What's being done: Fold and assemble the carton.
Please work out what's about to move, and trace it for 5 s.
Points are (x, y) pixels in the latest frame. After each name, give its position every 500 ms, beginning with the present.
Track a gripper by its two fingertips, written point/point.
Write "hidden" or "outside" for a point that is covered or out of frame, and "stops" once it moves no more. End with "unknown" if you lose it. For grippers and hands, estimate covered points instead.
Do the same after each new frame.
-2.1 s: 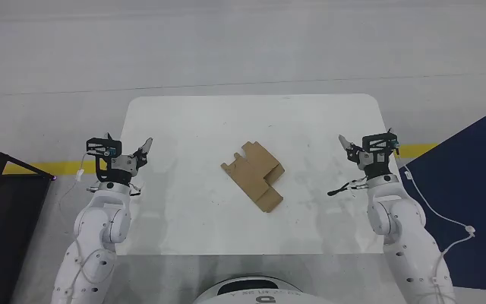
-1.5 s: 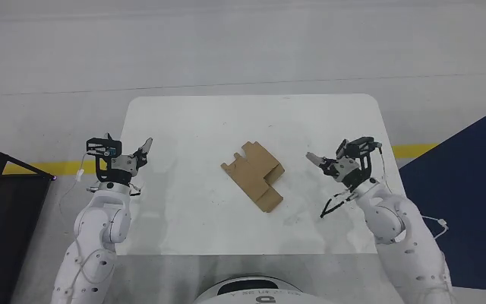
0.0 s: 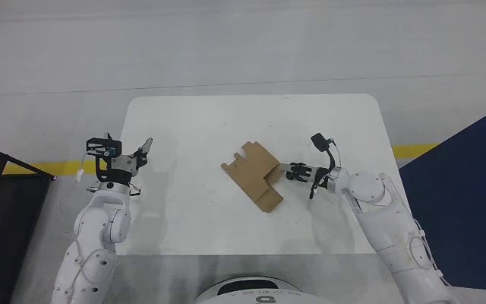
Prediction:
brown cardboard carton: (255, 175) (253, 175) (253, 172) (262, 156) (271, 142) (267, 127) (270, 115) (310, 73) (287, 78) (267, 101) (239, 121)
robot's right gripper: (278, 165)/(288, 170) (270, 166)/(279, 171) (265, 168)/(265, 168) (292, 149)/(292, 149) (293, 142)/(293, 142) (291, 128)/(291, 128) (272, 123)/(272, 123) (305, 87)/(304, 88) (277, 99)/(277, 99) (283, 98)/(282, 98) (256, 116)/(256, 116)

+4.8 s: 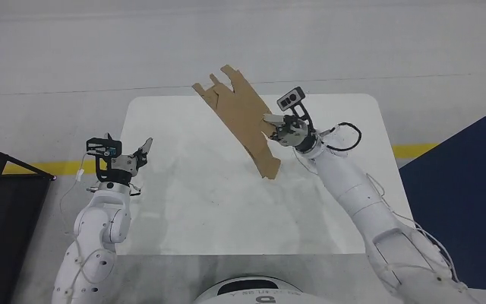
brown cardboard carton: (241, 120) (238, 121) (244, 122) (244, 128) (244, 135) (239, 139) (236, 141) (232, 138) (229, 132) (227, 128) (227, 128)
robot's left gripper: (107, 136)/(158, 142) (107, 136)/(158, 142) (107, 136)/(158, 142) (159, 135)/(185, 144) (195, 130)/(196, 136) (208, 135)/(205, 140) (207, 136)/(206, 137) (207, 133)/(205, 131) (202, 126)/(199, 124) (201, 121)/(199, 119) (200, 120)/(198, 119)
robot's right gripper: (262, 116)/(261, 116) (259, 120)/(259, 120) (263, 121)/(263, 121) (267, 125)/(267, 125) (265, 134)/(266, 134) (256, 140)/(256, 140) (256, 140)/(256, 140) (260, 142)/(263, 132) (267, 134)/(267, 127) (255, 131)/(253, 130) (248, 131)/(247, 137)

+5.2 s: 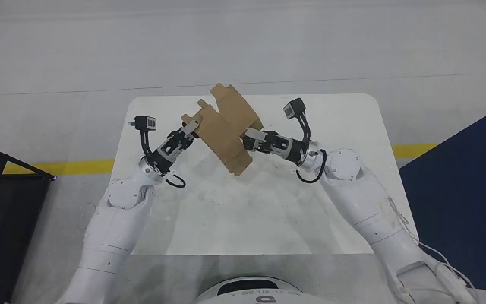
brown cardboard carton: (227, 128) (228, 130) (228, 132) (232, 135) (238, 137) (241, 139) (235, 142) (238, 145) (254, 140) (249, 145) (248, 146)
robot's left gripper: (200, 121)/(198, 120) (204, 127)/(203, 128) (204, 131)/(204, 132) (209, 135)/(209, 137) (211, 137)/(211, 139) (207, 143)/(209, 159) (216, 142)/(223, 160) (209, 138)/(219, 154) (170, 134)/(179, 145) (175, 123)/(185, 141) (195, 107)/(214, 131)
robot's right gripper: (248, 130)/(243, 138) (254, 126)/(245, 135) (259, 127)/(250, 135) (256, 128)/(247, 136) (245, 136)/(244, 137) (253, 128)/(253, 128) (237, 147)/(237, 147) (240, 148)/(240, 149) (264, 135)/(264, 135) stops

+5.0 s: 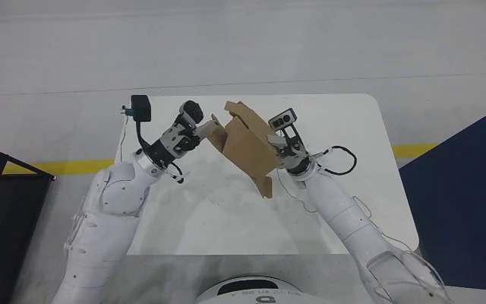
robot's left gripper: (198, 106)/(217, 130) (211, 101)/(241, 130) (217, 103)/(246, 136) (203, 109)/(231, 138) (180, 106)/(208, 134) (196, 102)/(227, 134) (203, 104)/(236, 135) (180, 103)/(214, 119) (205, 104)/(237, 132) (160, 95)/(195, 117) (181, 86)/(218, 113)
robot's right gripper: (266, 137)/(266, 137) (268, 138)/(268, 138) (262, 135)/(262, 136) (270, 130)/(270, 130) (268, 127)/(268, 128) (258, 133)/(257, 134) (259, 135)/(258, 135) (256, 136)/(256, 136) (260, 135)/(260, 135) (263, 135)/(263, 135) (260, 139)/(259, 139)

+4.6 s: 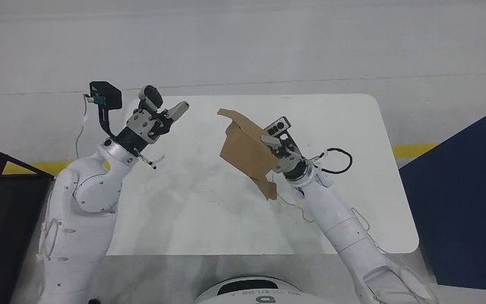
robot's left gripper: (156, 90)/(191, 111) (185, 86)/(221, 114) (198, 94)/(233, 128) (205, 104)/(239, 140) (205, 106)/(239, 143) (179, 80)/(217, 116) (206, 90)/(239, 133) (209, 99)/(238, 140) (205, 104)/(233, 146) (205, 106)/(231, 146) (212, 109)/(236, 148)

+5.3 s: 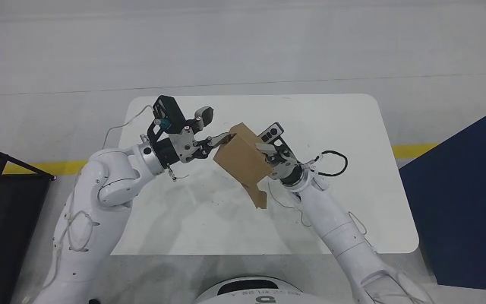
brown cardboard carton: (244, 157) (244, 158) (249, 159) (263, 160) (266, 160) (265, 161) (265, 163) (266, 164) (267, 164) (271, 157) (274, 150)
robot's left gripper: (211, 110)/(233, 148) (215, 116)/(232, 155) (218, 117)/(234, 156) (232, 114)/(246, 157) (240, 114)/(253, 158) (243, 115)/(256, 157) (214, 101)/(229, 141) (233, 121)/(239, 162) (227, 101)/(234, 158) (204, 75)/(219, 115) (215, 104)/(216, 147)
robot's right gripper: (254, 145)/(254, 145) (254, 145)/(253, 146) (258, 145)/(257, 146) (278, 143)/(278, 143) (279, 145)/(279, 145) (278, 148)/(277, 148) (278, 148)/(278, 148) (280, 149)/(279, 149) (282, 149)/(282, 150) (308, 138)/(308, 139) (289, 128)/(289, 129)

